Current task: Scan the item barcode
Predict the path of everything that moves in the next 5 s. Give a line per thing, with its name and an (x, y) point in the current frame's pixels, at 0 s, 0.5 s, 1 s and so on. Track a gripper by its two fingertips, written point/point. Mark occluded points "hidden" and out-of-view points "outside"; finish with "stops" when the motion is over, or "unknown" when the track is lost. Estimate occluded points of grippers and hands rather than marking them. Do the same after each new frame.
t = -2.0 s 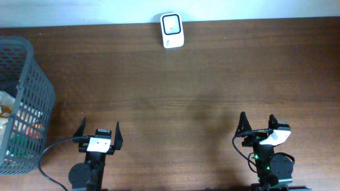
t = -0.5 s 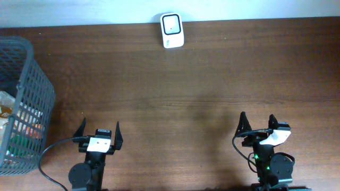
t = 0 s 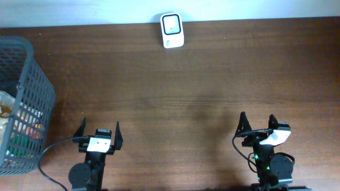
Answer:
green-lidded jar: (19, 145) (19, 145) hidden hidden (19, 145) (19, 145) (19, 145) (19, 145) (19, 145) hidden (150, 63)
robot's left gripper: (86, 119)/(116, 122) (82, 117)/(113, 119) (65, 61)/(101, 68) (44, 52)/(78, 43) outside (5, 158)/(18, 130) (14, 163)/(27, 136) (23, 158)/(31, 140) (5, 143)/(13, 125) (10, 57)/(27, 42) (148, 65)/(165, 67)

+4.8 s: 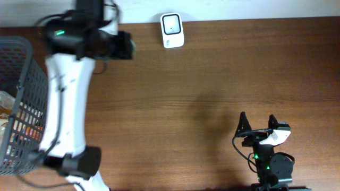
green-lidded jar: (127, 47) (183, 88) (204, 100) (204, 96) stops
beige and brown food pouch: (5, 114) (5, 114) (5, 114) (5, 114) (5, 114) (5, 113) (4, 113) (3, 112) (52, 31) (126, 72) (146, 91)
robot's left gripper: (114, 50)/(133, 49) (186, 86)/(201, 92) (201, 97)/(222, 109) (141, 38)/(170, 38) outside (0, 131)/(17, 107) (12, 133)/(21, 120) outside (0, 24)/(0, 24) (142, 71)/(142, 71) (144, 95)/(154, 96)

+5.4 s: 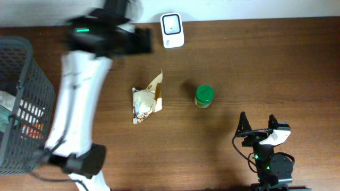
beige and brown food pouch: (148, 99) (148, 99) (148, 99) (148, 99) (148, 99) (149, 99) (149, 99) (150, 99) (150, 99) (154, 109) (157, 115)
small orange pack: (33, 131) (33, 131) (34, 131) (35, 131) (17, 94) (39, 67) (98, 63) (122, 69) (122, 81) (135, 87) (143, 91)
robot's left gripper: (117, 47)/(148, 42) outside (26, 145)/(34, 126) (30, 144)/(38, 127) (2, 105)/(7, 92) (96, 57)/(110, 52) (135, 60)/(151, 59) (104, 44)/(124, 43) (116, 73)/(126, 73) (133, 72)/(148, 71) outside/(14, 21)

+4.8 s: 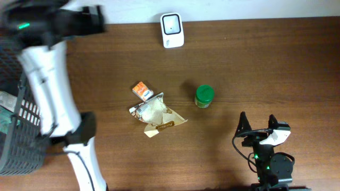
white tube with gold cap: (19, 107) (20, 107) (20, 108) (20, 108) (14, 79) (96, 86) (121, 95) stops
robot's left gripper: (80, 27)/(110, 21) outside/(3, 76) (20, 121)/(34, 99) (28, 112)/(28, 111) outside (113, 91)/(114, 90) (114, 108)/(133, 104) (19, 63)/(45, 44) outside (3, 128)/(16, 110) (9, 129)/(14, 123)

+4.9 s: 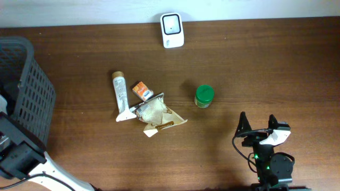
green-lidded jar: (204, 96) (204, 96) (205, 96) (205, 96) (223, 100) stops
teal packet: hidden hidden hidden (185, 98) (196, 104) stops
robot's left gripper: (9, 128)/(14, 122) outside (126, 49)/(134, 48) (188, 97)/(195, 98) (191, 97)/(214, 104) (120, 51)/(147, 47) (83, 55)/(108, 50) stops
robot's right gripper: (243, 113)/(269, 115) (243, 113)/(269, 115) (243, 113)/(269, 115) (243, 113)/(269, 115) (243, 113)/(269, 115) (243, 113)/(269, 115) (233, 116)/(258, 113) (240, 87)/(270, 86) (209, 97)/(231, 92) (212, 98)/(234, 91) (218, 100)/(235, 98)

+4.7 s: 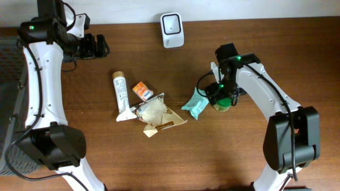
green-lidded jar: (223, 100) (222, 99) (222, 98) (221, 97) (221, 96) (220, 94) (222, 97) (220, 97) (222, 81) (220, 91) (221, 91)
robot's right gripper: (210, 101)/(232, 94) (221, 97)/(236, 101) (215, 84)/(226, 104) (213, 95)/(235, 86) (215, 103)/(229, 94) (214, 84)/(230, 91) (206, 91)/(228, 87) (216, 104)/(229, 97) (215, 83)/(229, 84) (211, 85)/(232, 91) (211, 88)/(233, 85)

